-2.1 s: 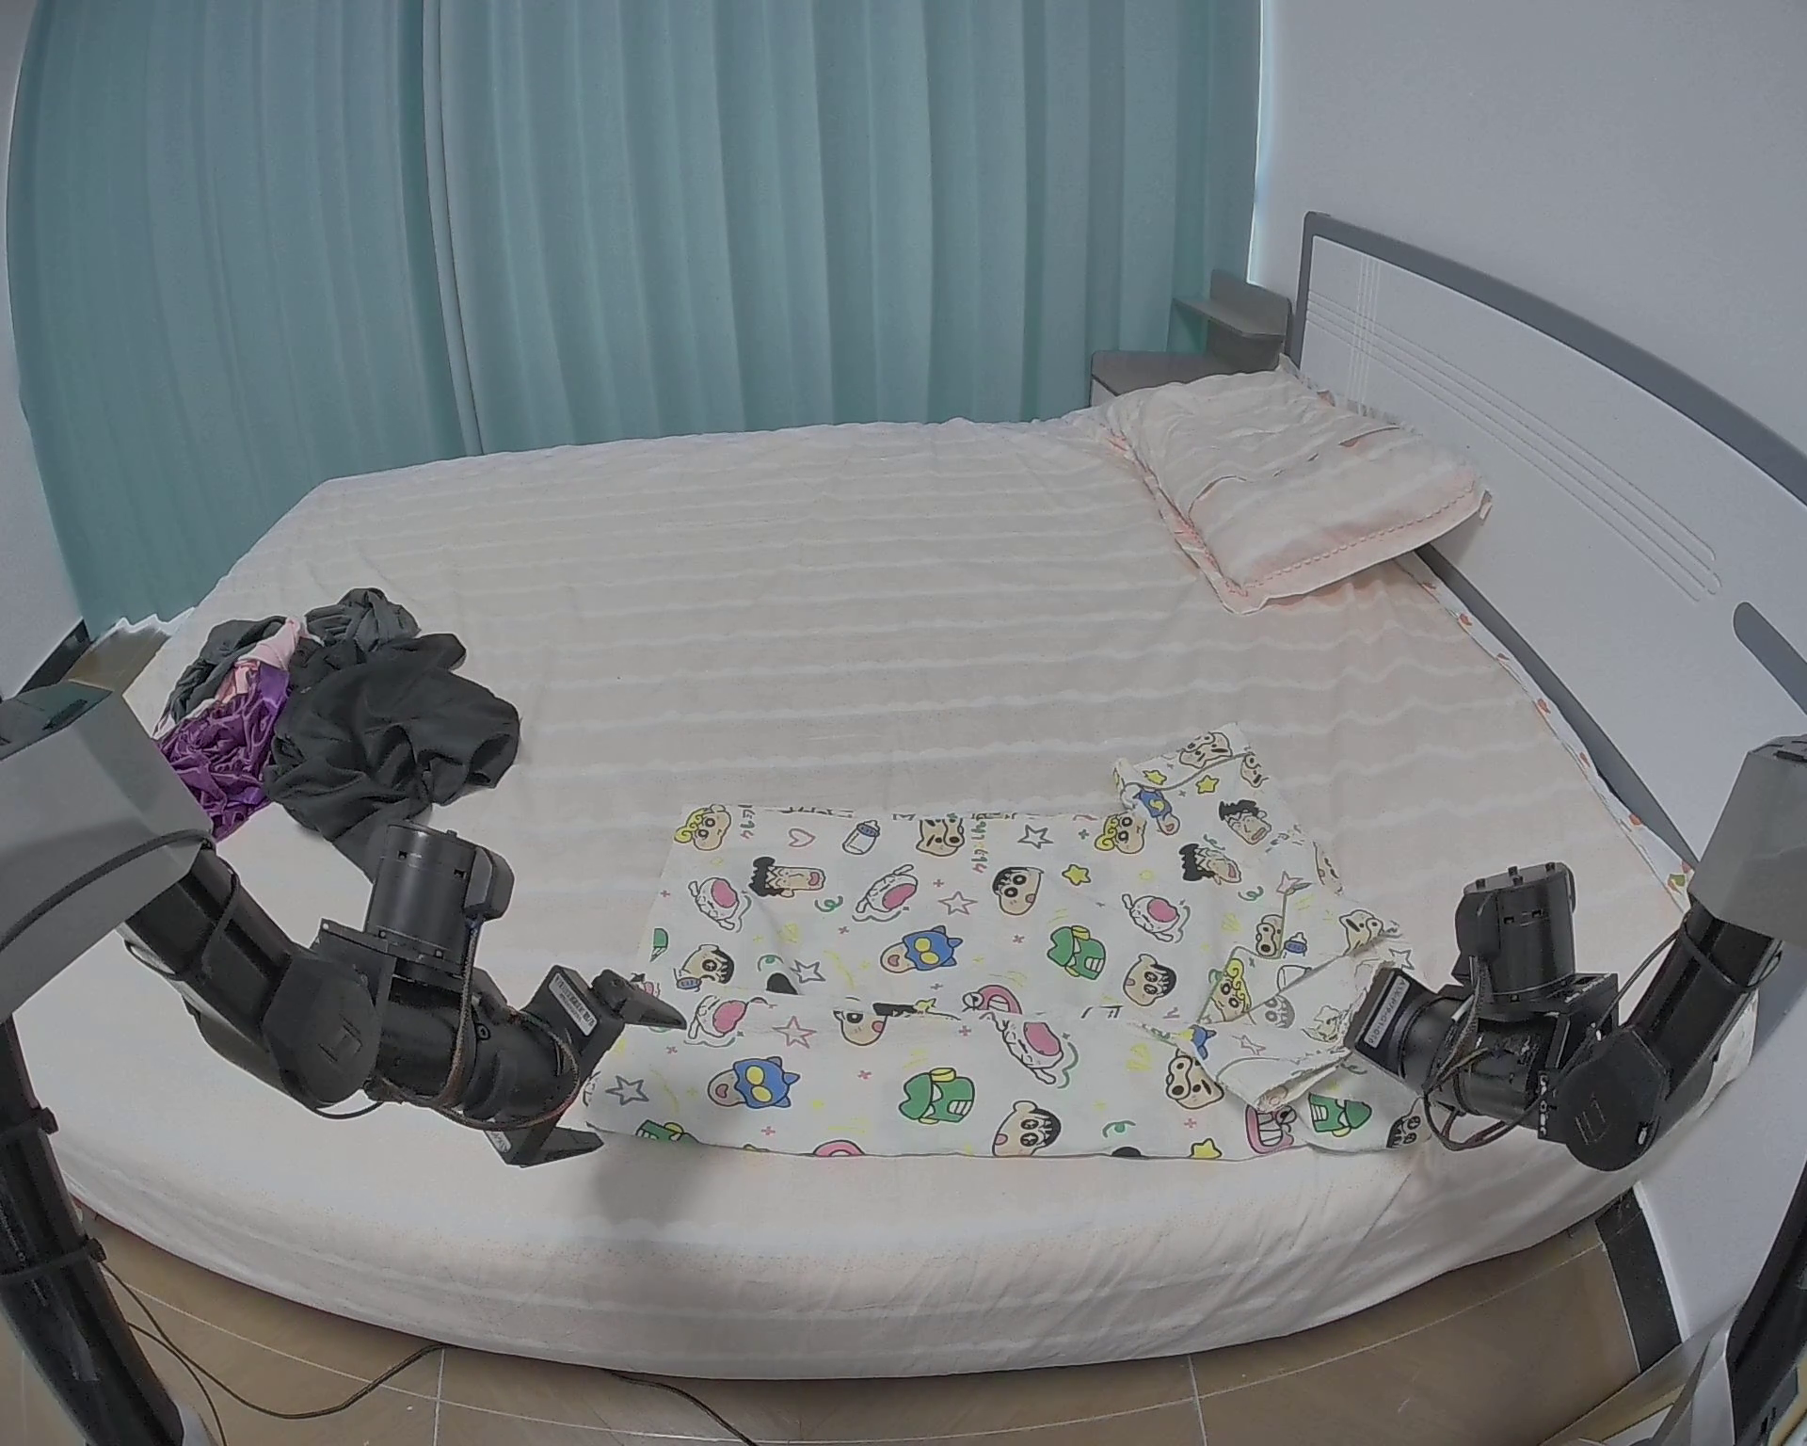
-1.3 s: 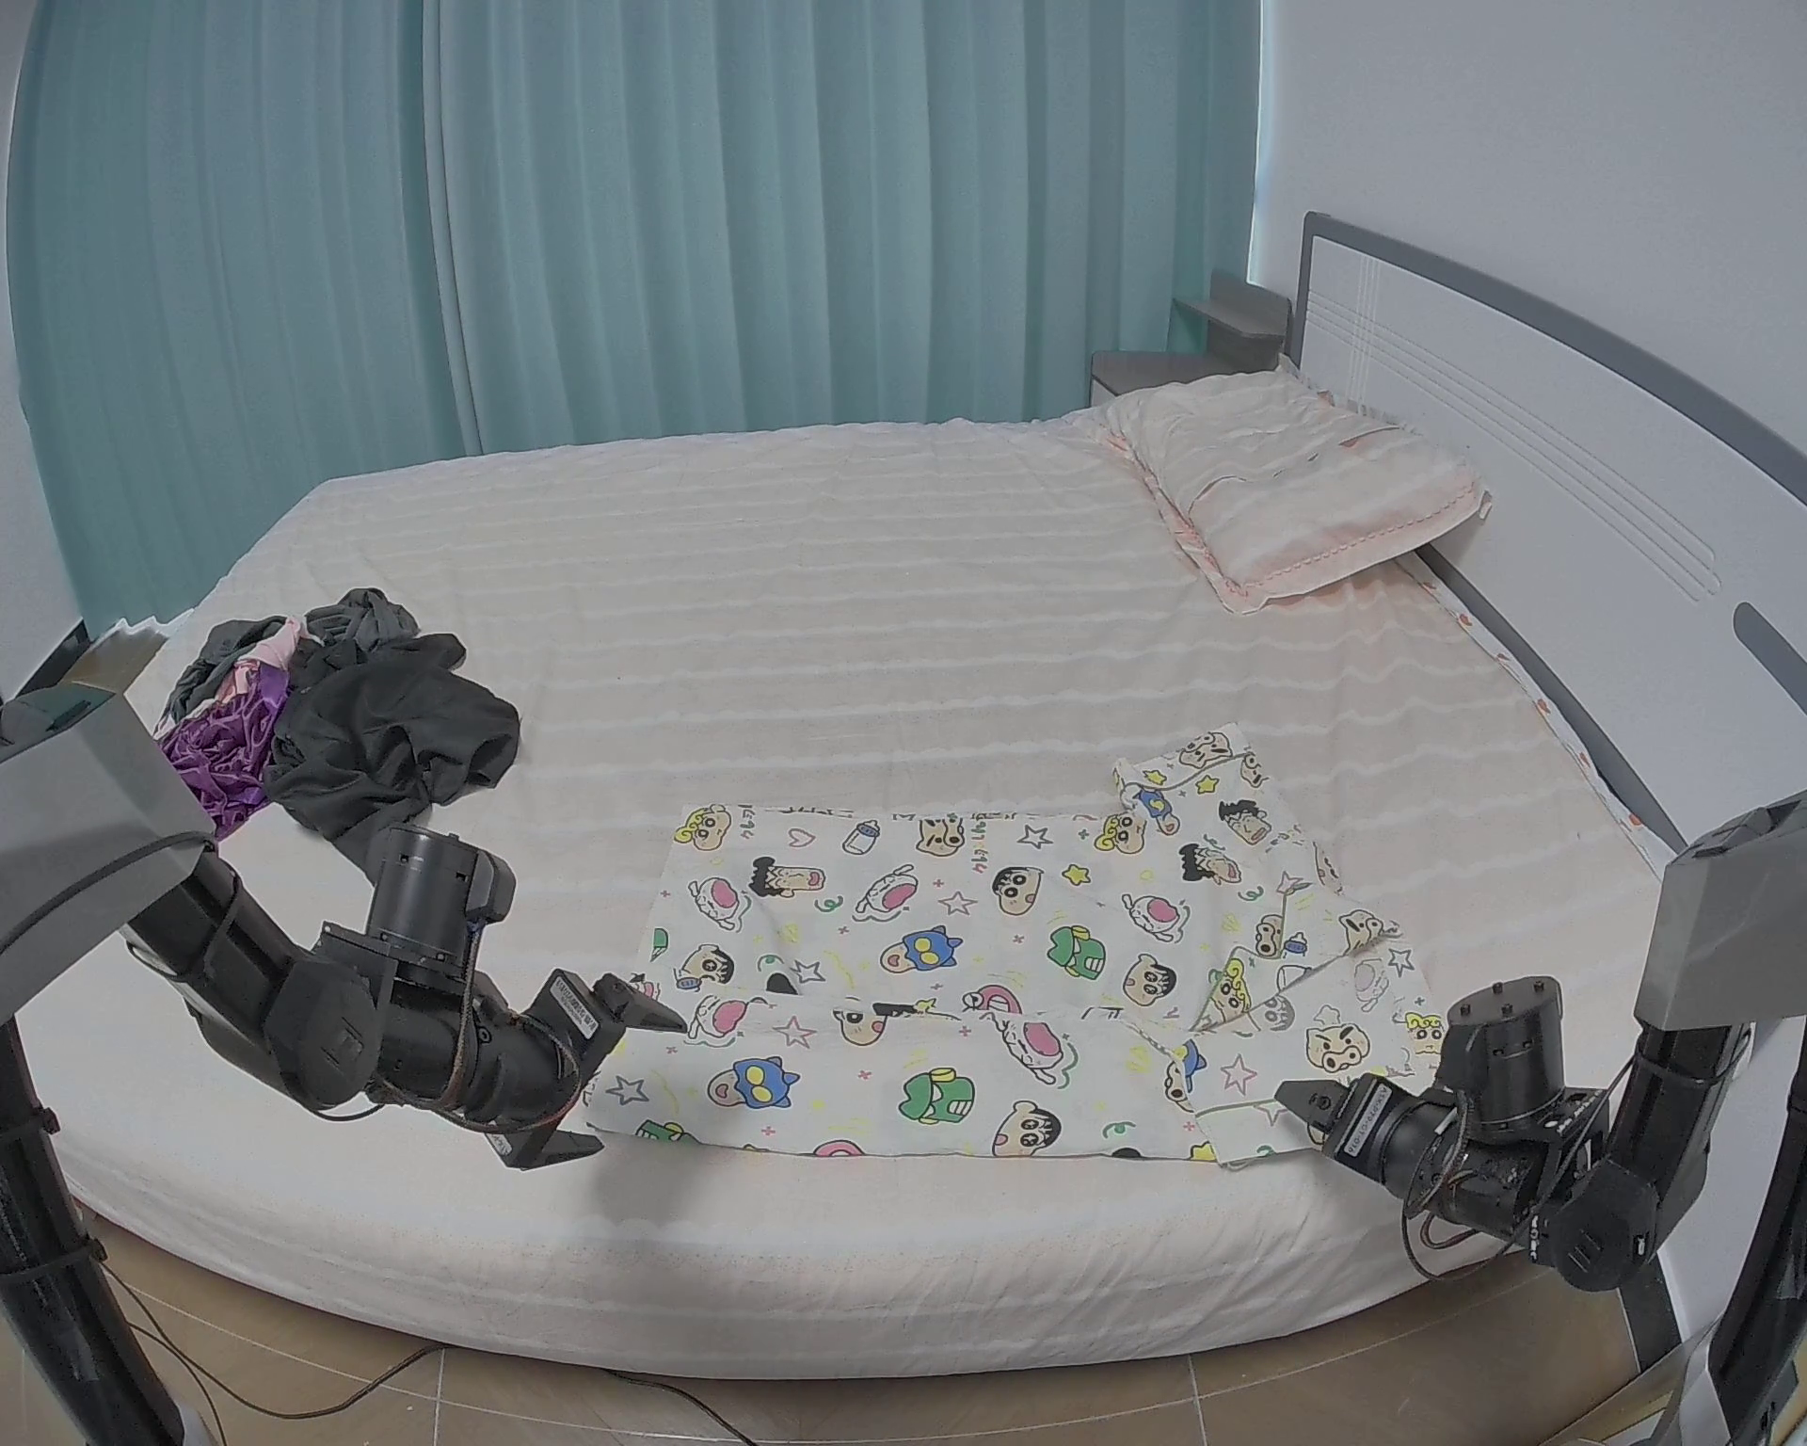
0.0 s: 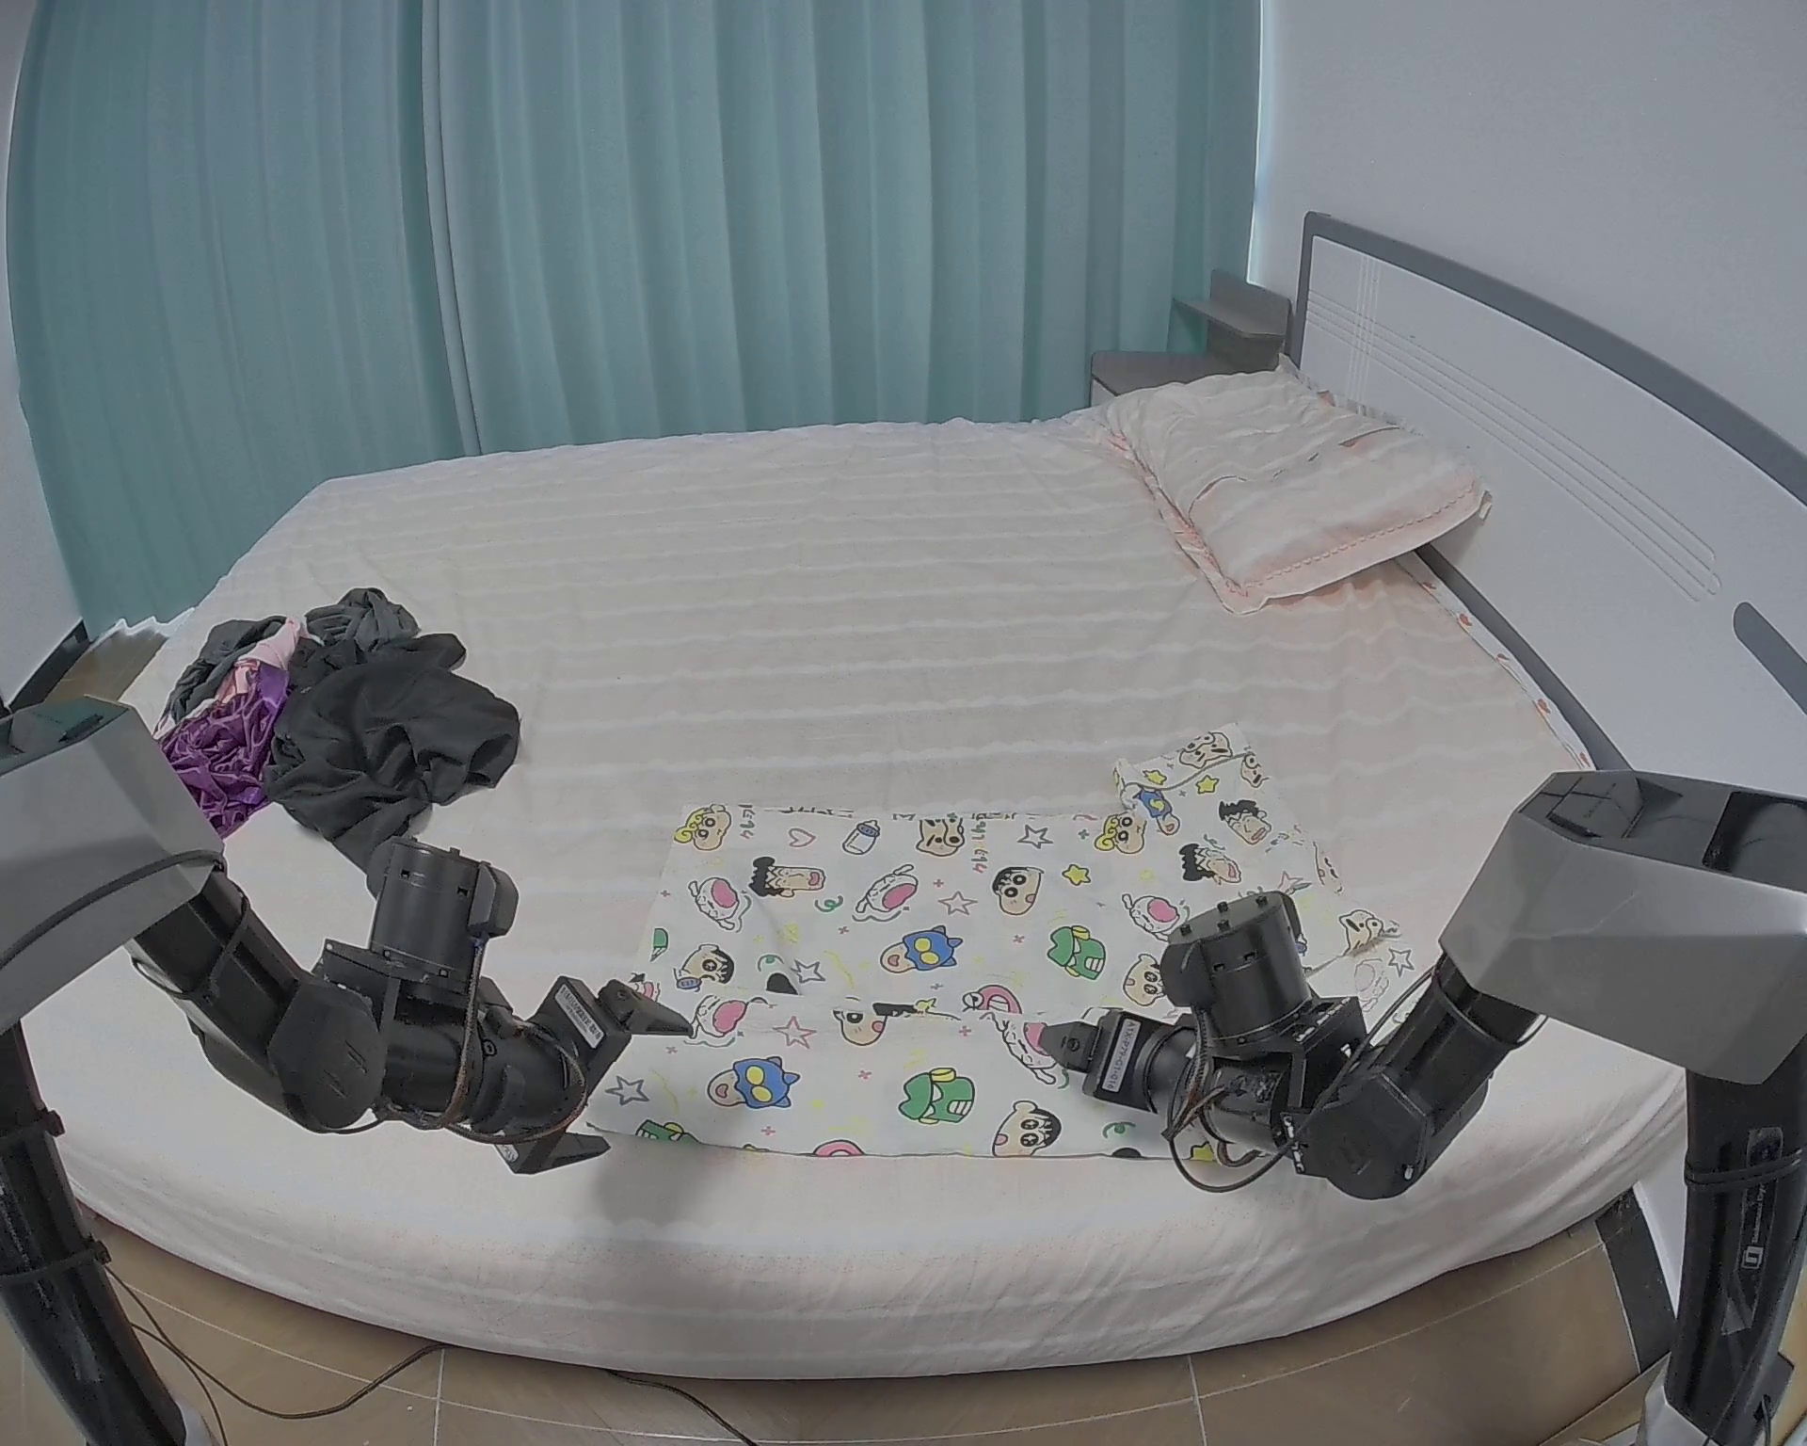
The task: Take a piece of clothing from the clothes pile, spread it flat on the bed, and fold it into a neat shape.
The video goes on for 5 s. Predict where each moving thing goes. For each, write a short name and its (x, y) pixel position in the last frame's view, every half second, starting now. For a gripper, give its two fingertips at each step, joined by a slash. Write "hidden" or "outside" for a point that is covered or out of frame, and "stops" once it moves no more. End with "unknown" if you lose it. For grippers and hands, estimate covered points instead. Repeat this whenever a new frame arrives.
white cartoon-print shirt: (1016, 980) (1016, 980) (1016, 980) (1016, 991) (1025, 1055) (1011, 1081) (981, 1089) (980, 1095) (981, 1094) (982, 1092) (981, 1077)
robot's left gripper: (606, 1142)/(686, 1033) (607, 1143)/(686, 1035) (609, 1145)/(690, 1037) (604, 1142)/(688, 1036) (611, 1150)/(698, 1045) (645, 1188)/(742, 1089) (554, 1143)/(671, 1096) (500, 1170)/(619, 1136) (510, 1172)/(627, 1134) (519, 1179)/(638, 1142) (526, 1191)/(644, 1156)
robot's right gripper: (1051, 1035)/(1169, 1069) (1049, 1008)/(1168, 1037) (1044, 1008)/(1164, 1035) (1143, 1034)/(1259, 1073) (1205, 1053)/(1315, 1089) (1206, 1055)/(1316, 1090) (1186, 1085)/(1299, 1113) (1166, 1110)/(1283, 1133) stops

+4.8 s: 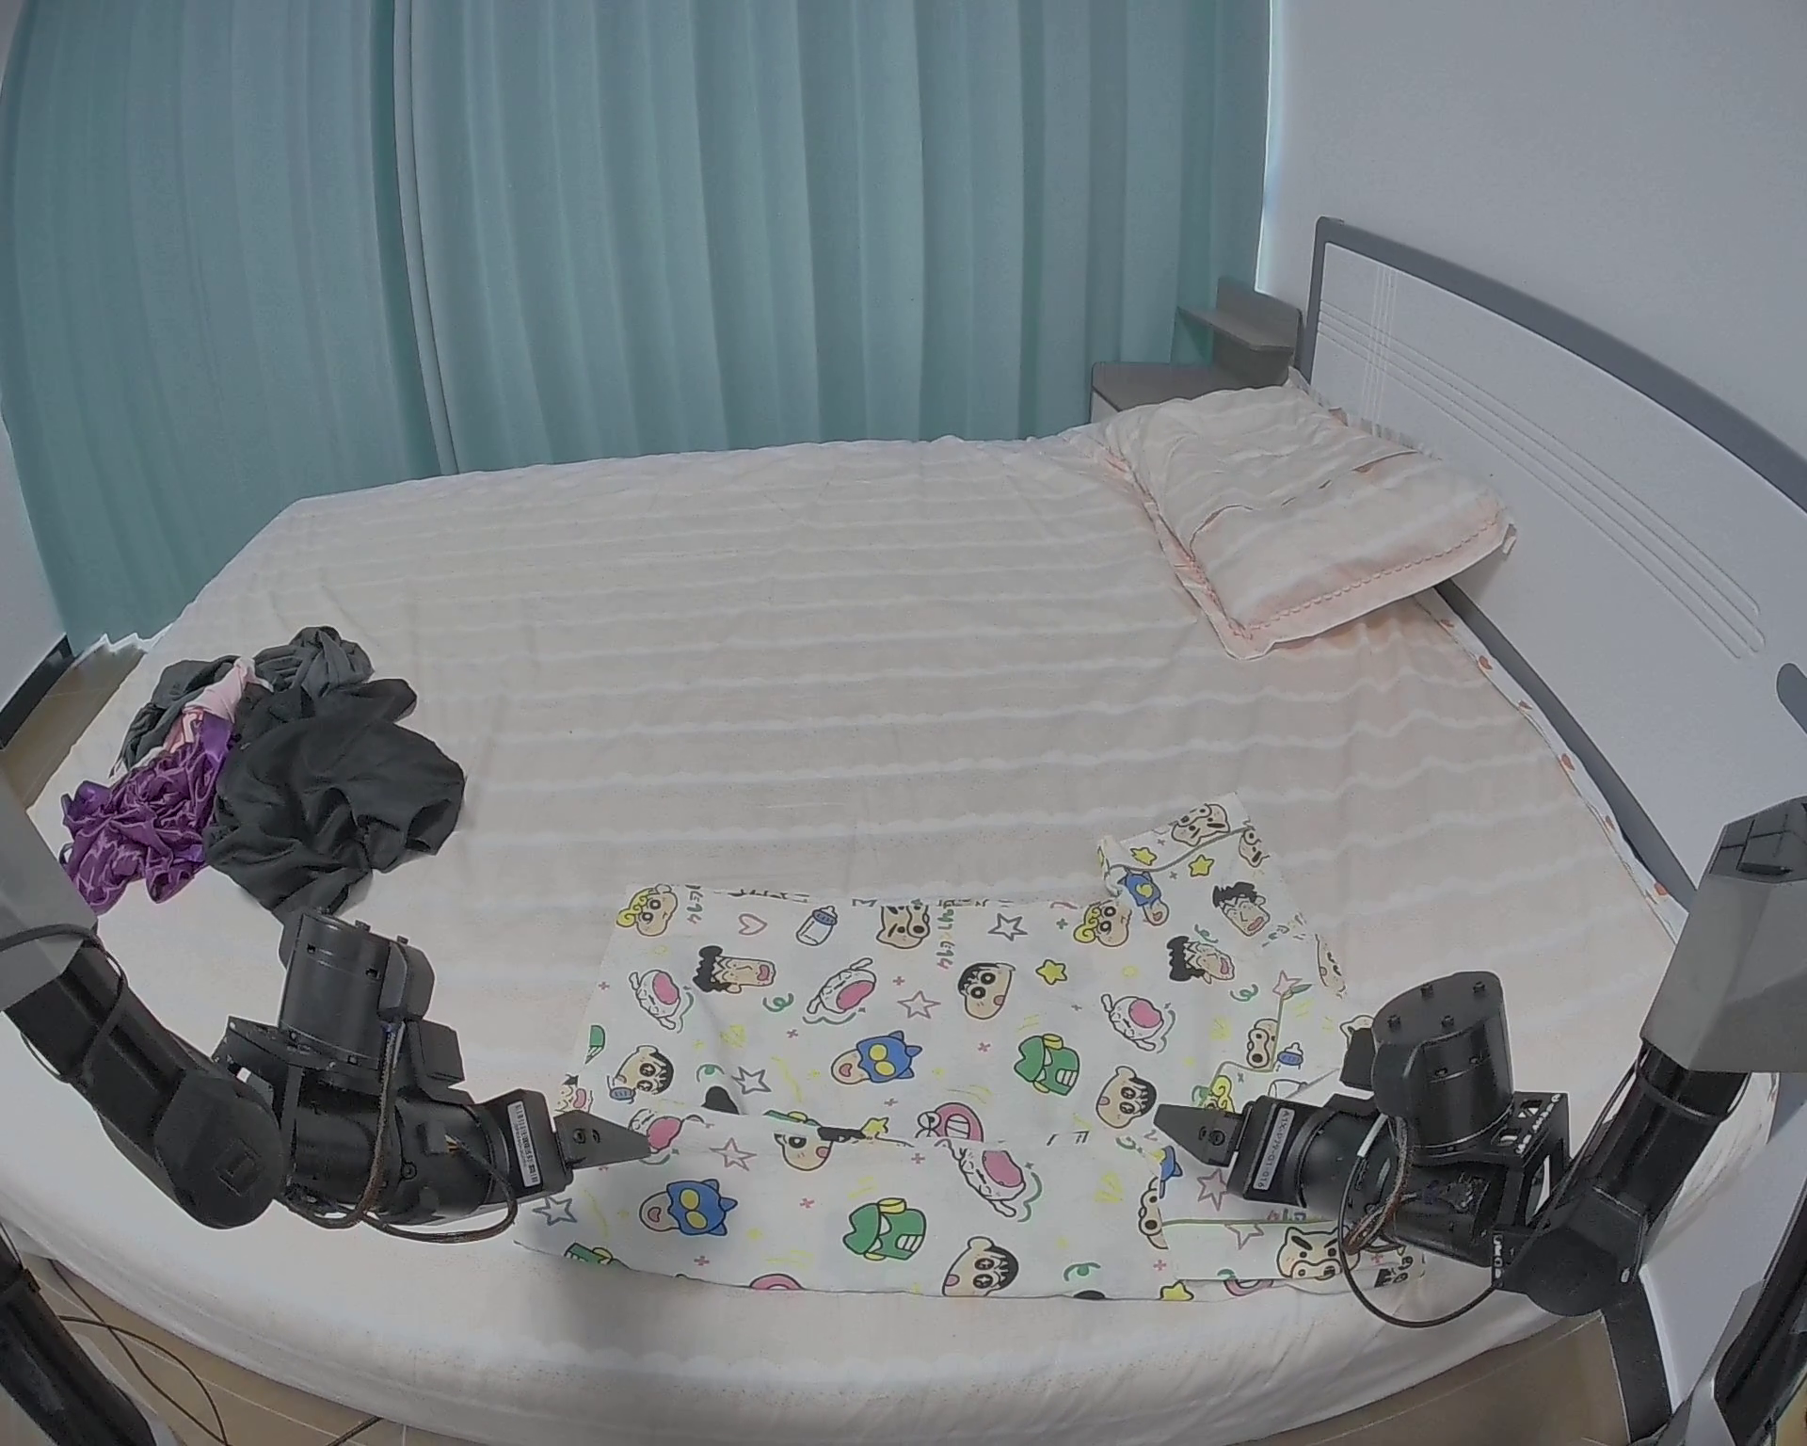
white cartoon-print shirt: (982, 1090) (978, 1057) (1030, 1051) (1066, 1057) stops
robot's left gripper: (525, 1188)/(643, 1152) (530, 1187)/(647, 1146) (535, 1163)/(648, 1115) (608, 1131)/(722, 1091) (627, 1158)/(744, 1137) (646, 1173)/(721, 1162) (654, 1207)/(660, 1207) (639, 1231)/(645, 1231) (569, 1211)/(687, 1199) (601, 1138)/(712, 1107) (634, 1143)/(744, 1113)
robot's right gripper: (1166, 1112)/(1282, 1134) (1165, 1113)/(1282, 1136) (1163, 1117)/(1280, 1139) (1147, 1137)/(1265, 1155) (1145, 1145)/(1263, 1161) (1145, 1146)/(1263, 1161) (1145, 1146)/(1263, 1162) (1145, 1146)/(1263, 1162) (1193, 1105)/(1307, 1123) (1375, 1043)/(1460, 1064) (1390, 1110)/(1471, 1122)

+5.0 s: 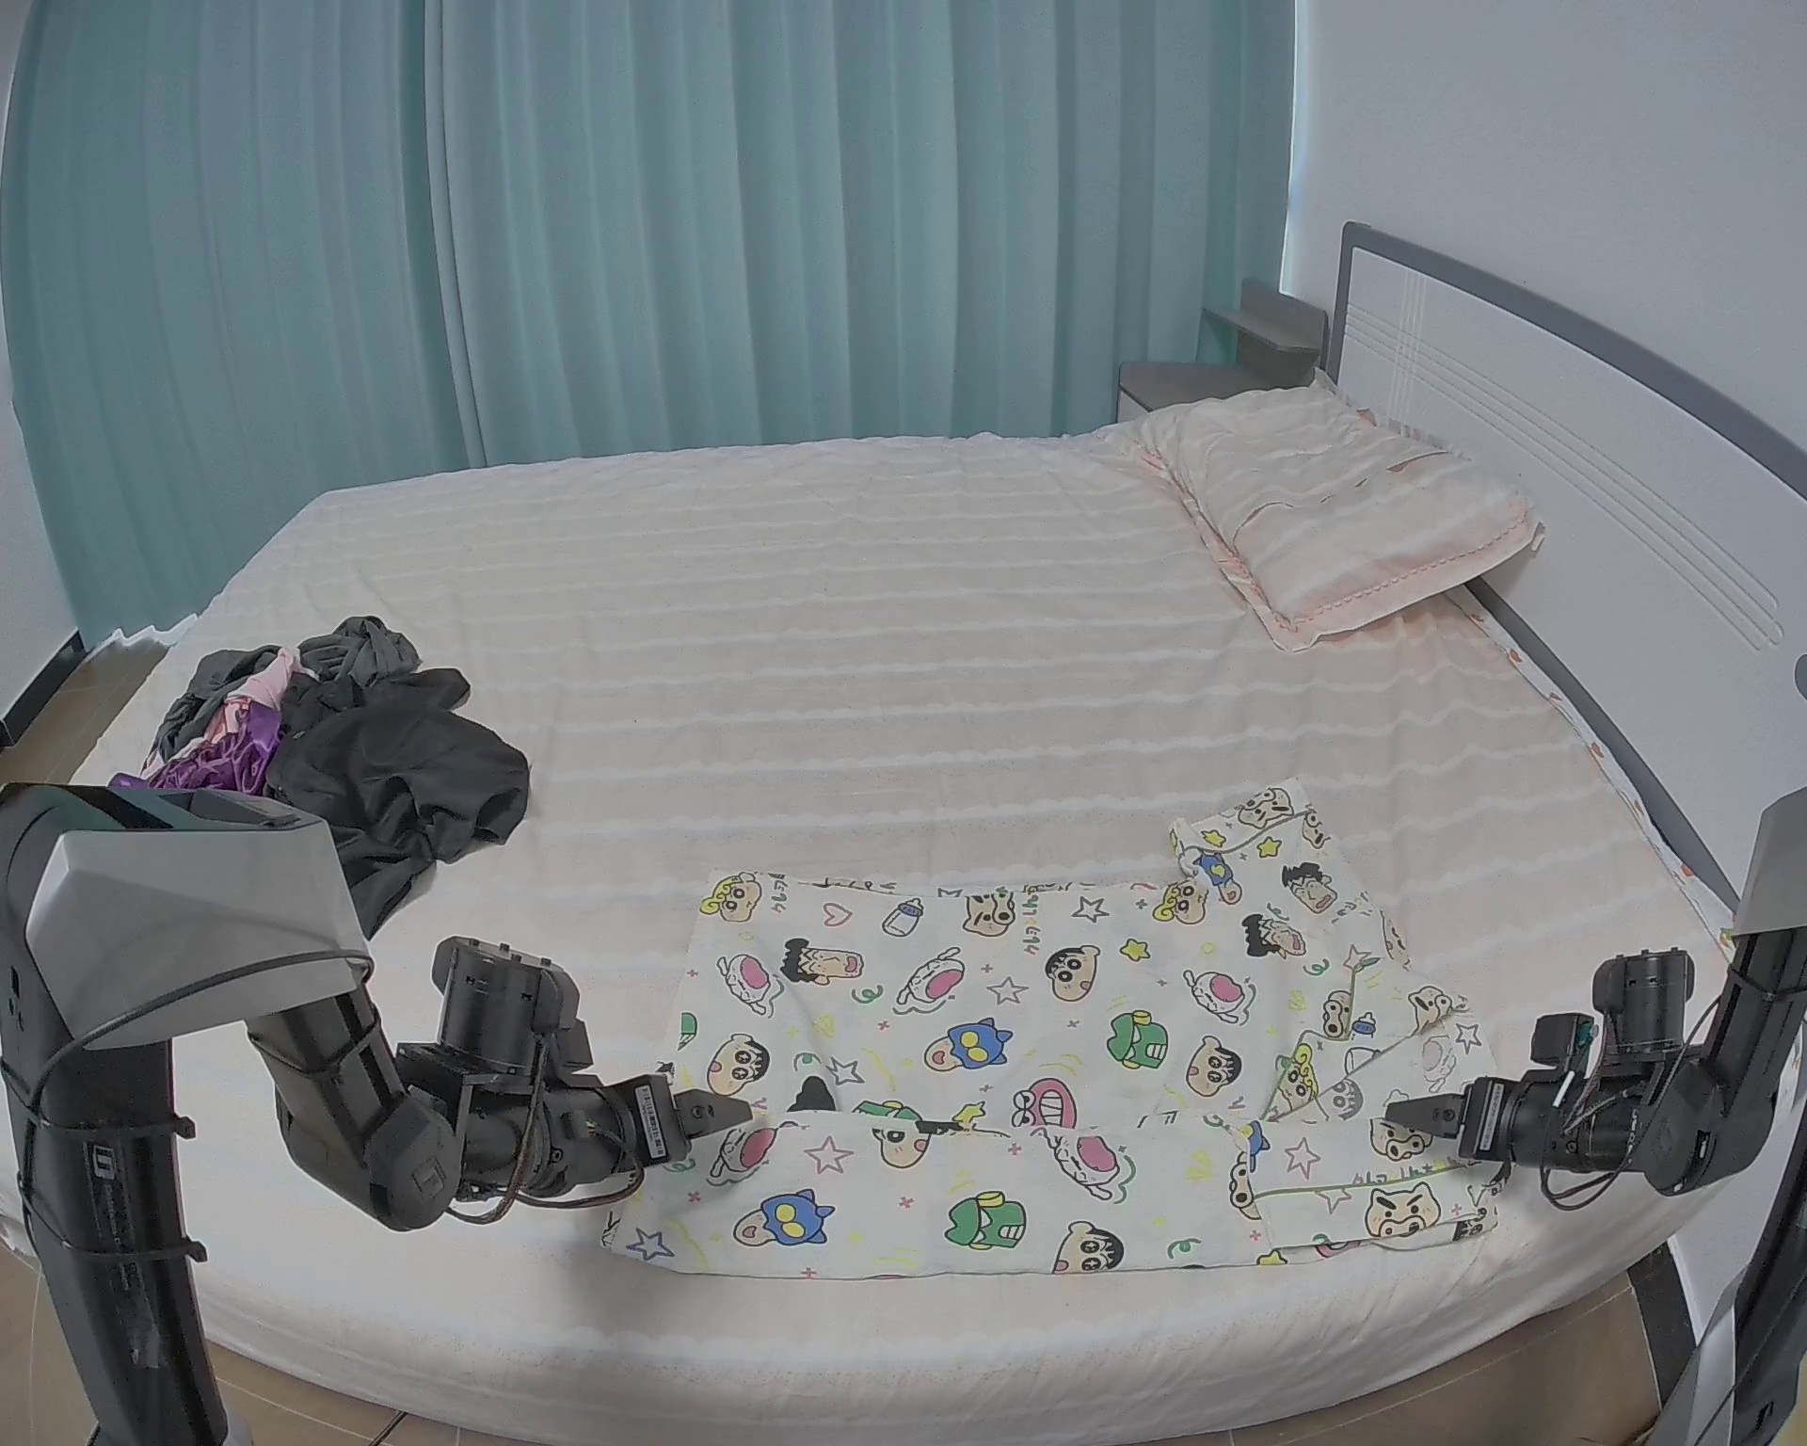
robot's left gripper: (634, 1143)/(744, 1113) (644, 1143)/(754, 1115) (655, 1140)/(763, 1114) (646, 1143)/(755, 1119) (651, 1140)/(761, 1116) (643, 1156)/(751, 1131) (660, 1143)/(744, 1124) (667, 1133)/(671, 1131) (643, 1117)/(647, 1116) (626, 1120)/(652, 1112) (544, 1118)/(646, 1073)
robot's right gripper: (1390, 1110)/(1471, 1122) (1372, 1131)/(1450, 1139) (1372, 1132)/(1449, 1141) (1371, 1132)/(1448, 1141) (1371, 1131)/(1448, 1140) (1371, 1131)/(1448, 1139) (1379, 1133)/(1439, 1139) (1409, 1120)/(1412, 1121) (1414, 1098)/(1417, 1099) (1406, 1092)/(1425, 1095) (1402, 1055)/(1479, 1069)

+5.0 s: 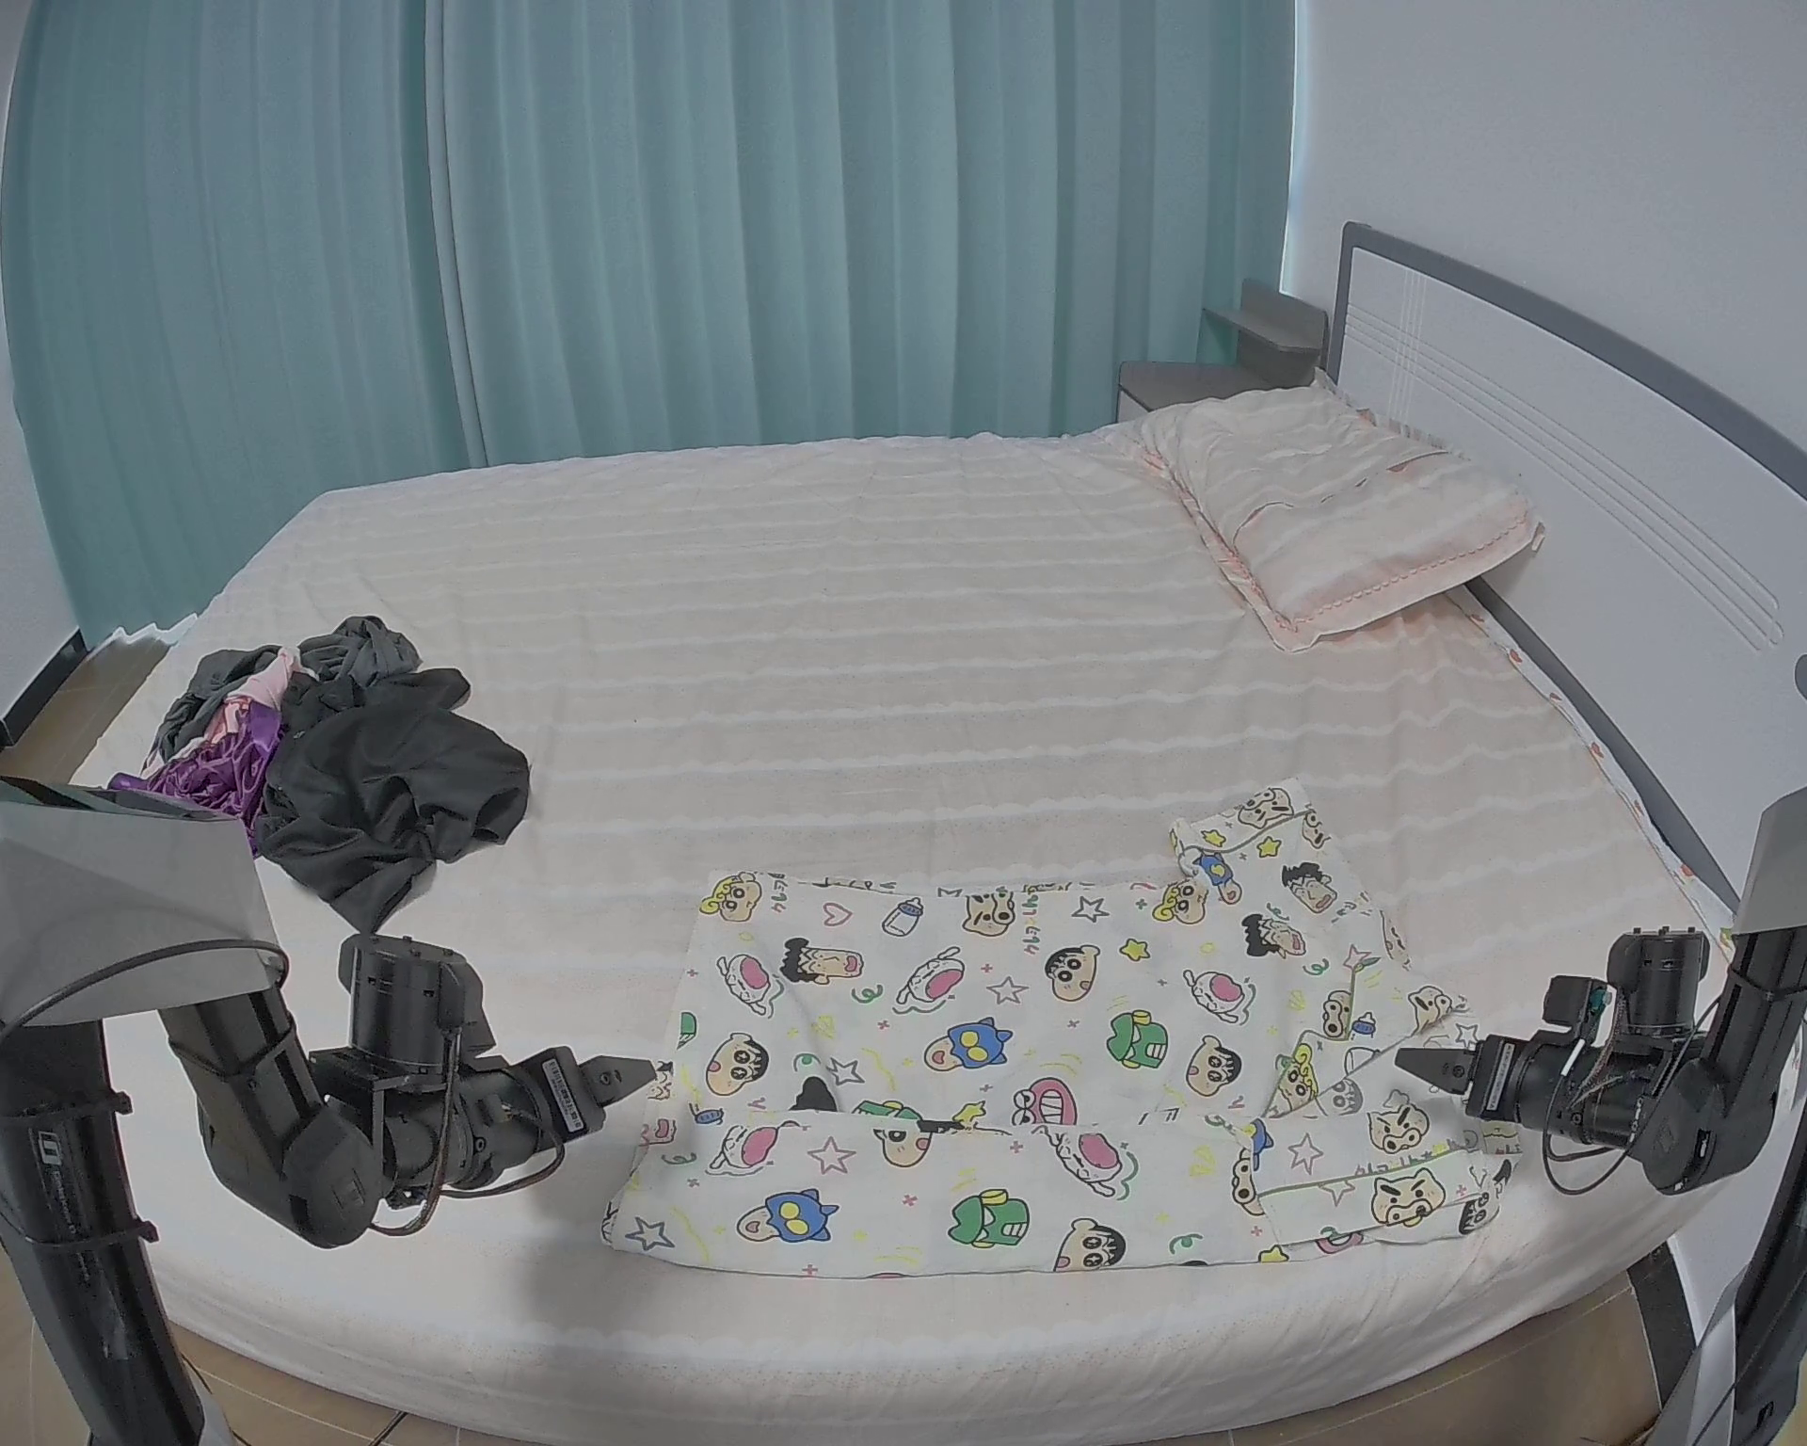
white cartoon-print shirt: (1067, 1068) (1073, 1096) (1057, 1112) (1026, 1119) (995, 1127) stops
robot's left gripper: (544, 1118)/(646, 1073) (542, 1104)/(642, 1057) (567, 1124)/(668, 1074) (582, 1077)/(683, 1026) (600, 913)/(702, 863) (604, 921)/(700, 874) (616, 954)/(707, 906) (654, 940)/(663, 935) (645, 941)/(649, 938) (632, 944)/(636, 942) (632, 951)/(636, 949)
robot's right gripper: (1402, 1055)/(1479, 1069) (1417, 1030)/(1494, 1044) (1419, 1024)/(1497, 1037) (1418, 1013)/(1496, 1028) (1402, 977)/(1479, 1004) (1377, 975)/(1458, 1005) (1365, 988)/(1448, 1016) (1355, 961)/(1439, 992) (1309, 855)/(1391, 897) (1223, 873)/(1310, 913) (1201, 870)/(1290, 911)

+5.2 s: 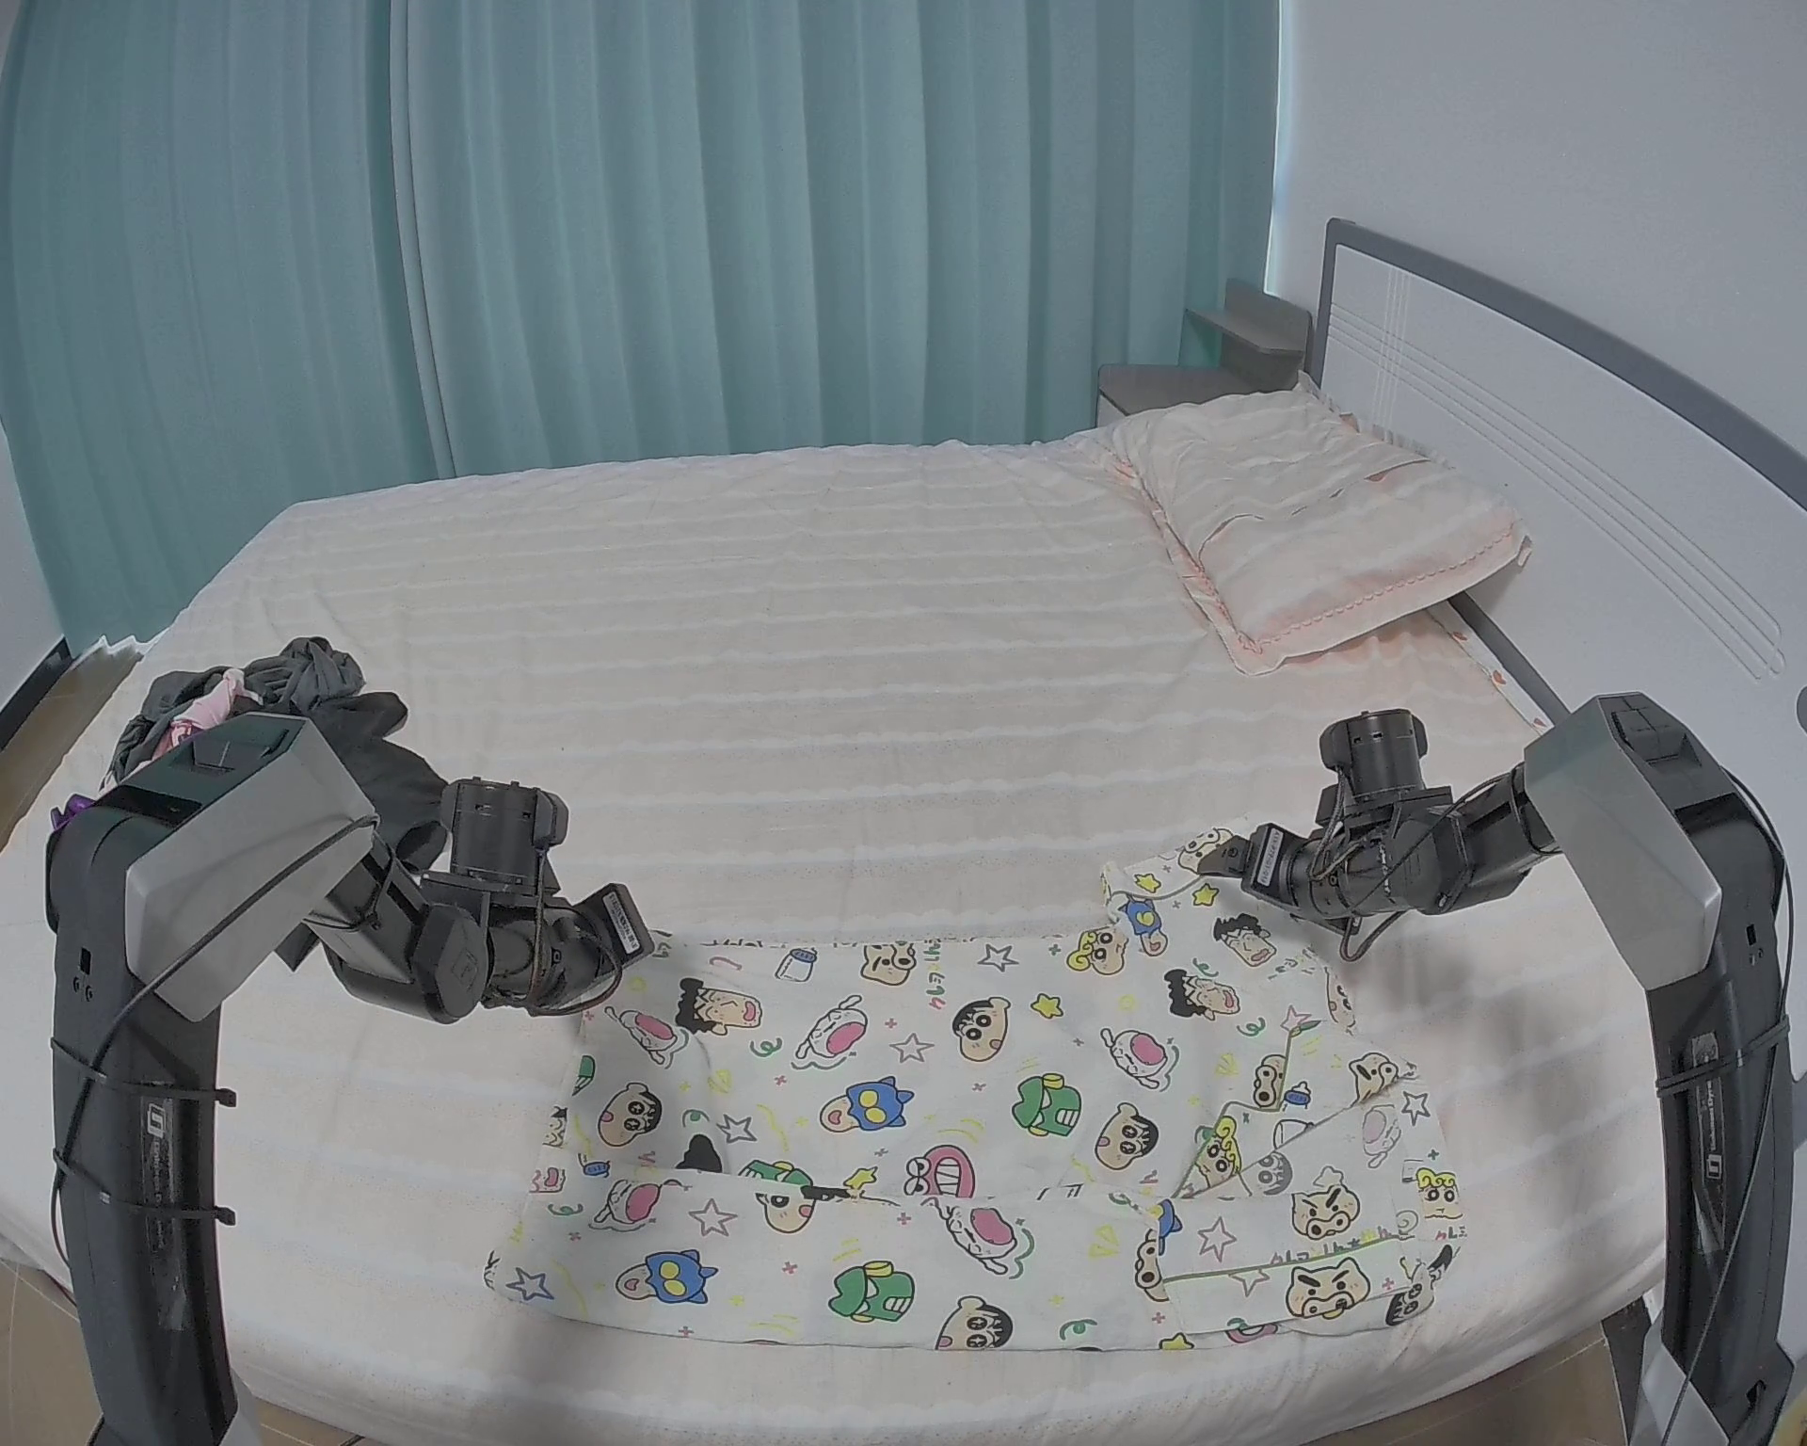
white cartoon-print shirt: (982, 1130) (982, 1131) (982, 1133) (982, 1131) (980, 1128) (977, 1119) (977, 1123) (977, 1154) (983, 1185) stops
robot's left gripper: (633, 953)/(637, 950) (632, 958)/(637, 955) (631, 961)/(635, 958) (622, 951)/(626, 948) (611, 931)/(616, 929) (603, 913)/(607, 910) (593, 904)/(597, 902) (582, 969)/(586, 967) (581, 1044)/(585, 1042) (585, 1131)/(590, 1131) (530, 1164)/(638, 1139)
robot's right gripper: (1209, 869)/(1297, 910) (1208, 877)/(1296, 916) (1230, 901)/(1239, 905) (1255, 906)/(1258, 908) (1275, 869)/(1278, 871) (1287, 851)/(1290, 853) (1300, 844)/(1302, 846) (1326, 940)/(1328, 941) (1339, 1071)/(1341, 1071) (1362, 1137)/(1365, 1136) (1325, 1135)/(1401, 1126)

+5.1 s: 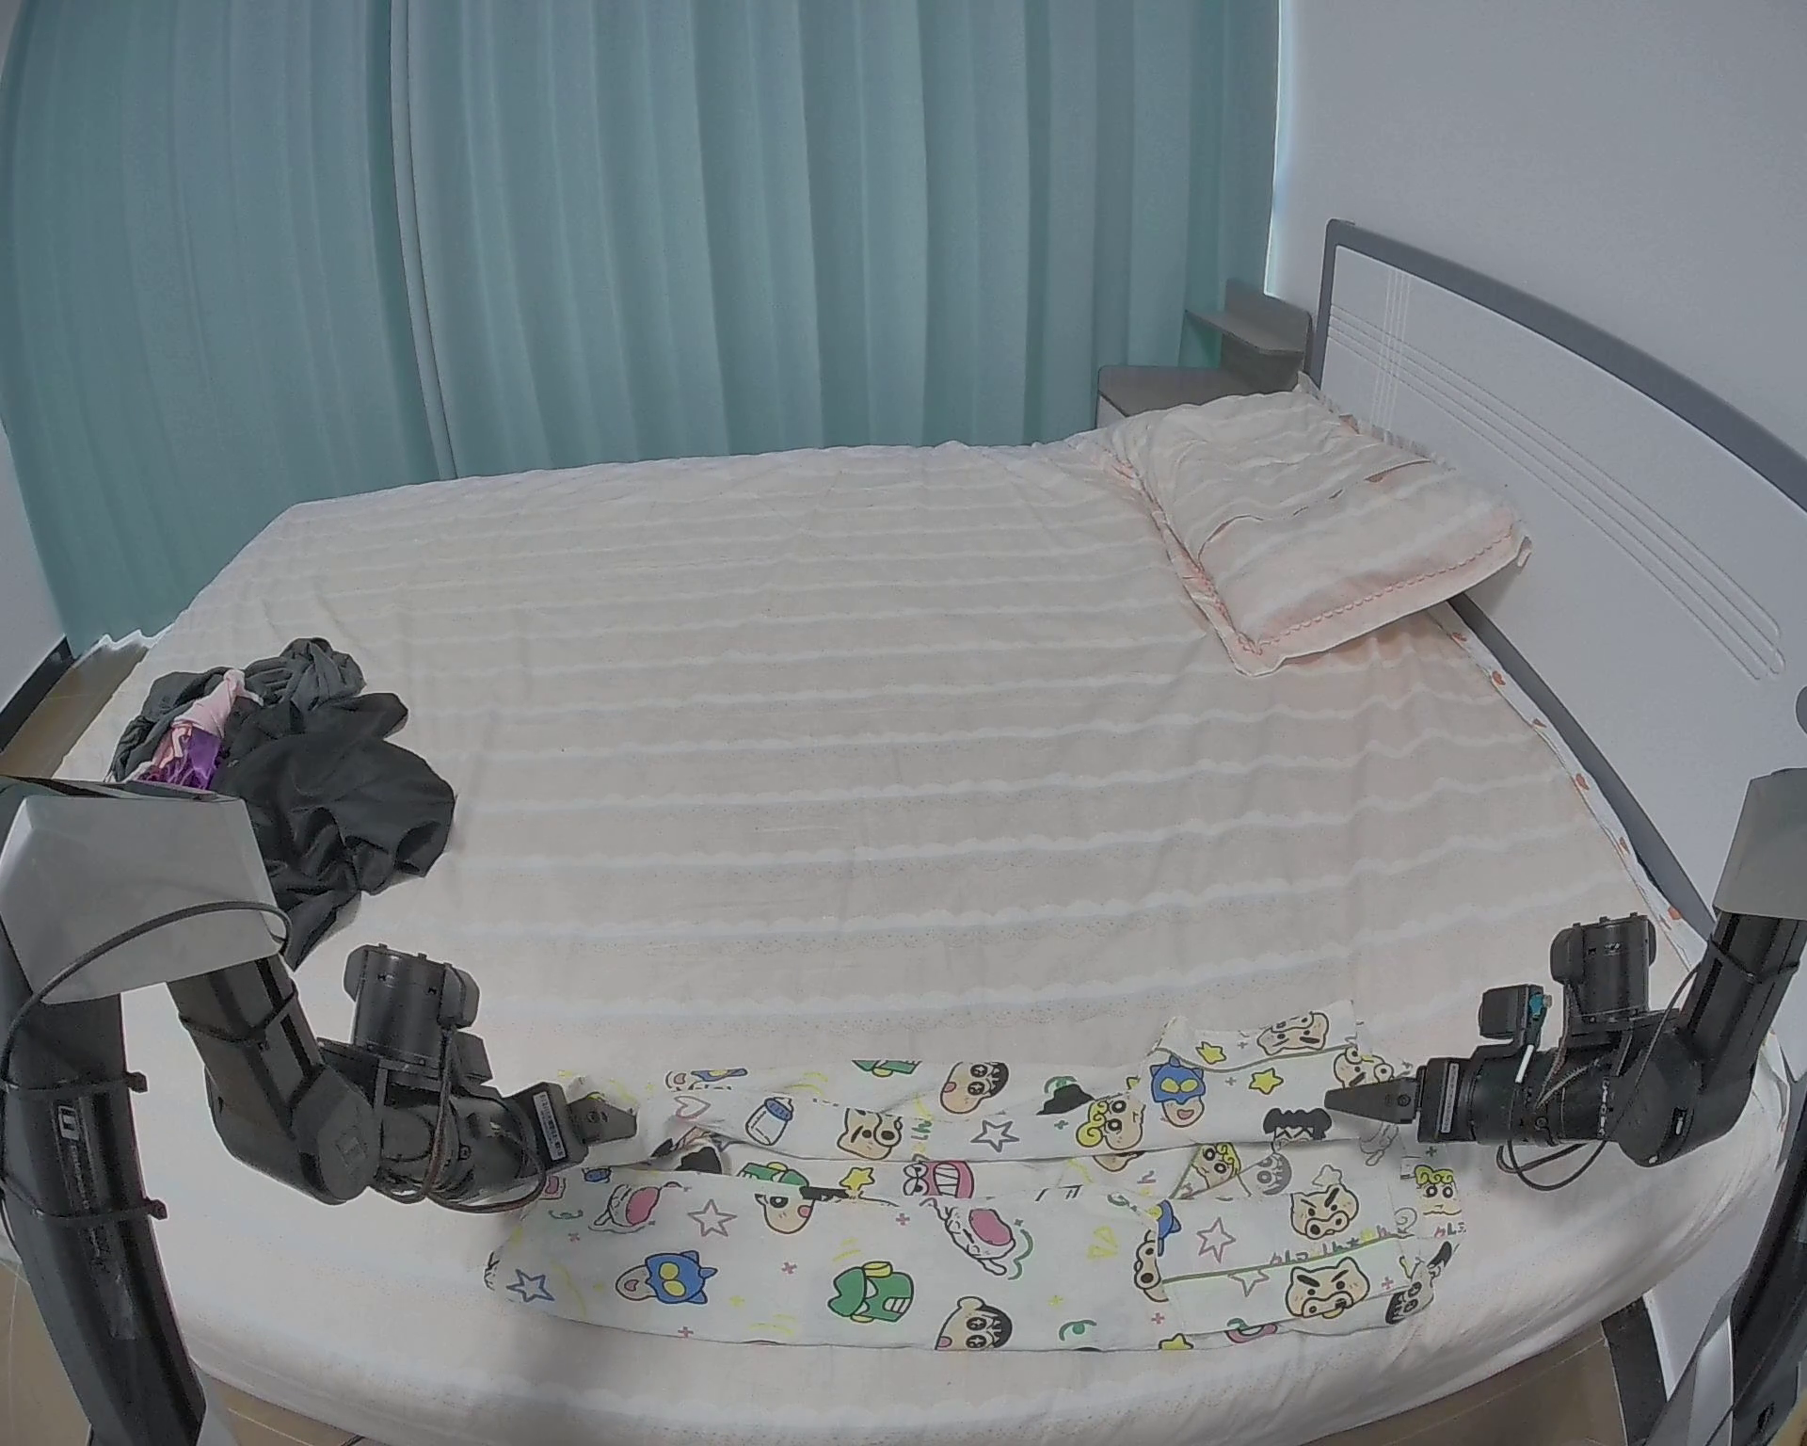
robot's left gripper: (531, 1168)/(633, 1130) (470, 1133)/(538, 1059) (465, 1147)/(531, 1072) (466, 1148)/(532, 1073) (466, 1150)/(532, 1075) (466, 1150)/(533, 1075) (466, 1150)/(533, 1076) (466, 1150)/(533, 1076) (467, 1141)/(534, 1069) (469, 1143)/(536, 1072) (484, 1163)/(558, 1100)
robot's right gripper: (1329, 1100)/(1406, 1102) (1304, 1093)/(1392, 1116) (1272, 1096)/(1361, 1127) (1267, 1073)/(1347, 1108) (1323, 1121)/(1328, 1123) (1369, 1141)/(1374, 1142) (1338, 1145)/(1426, 1161) (1318, 1035)/(1403, 1074) (1224, 1021)/(1309, 1067) (1251, 1030)/(1335, 1080) (1281, 997)/(1358, 1056)

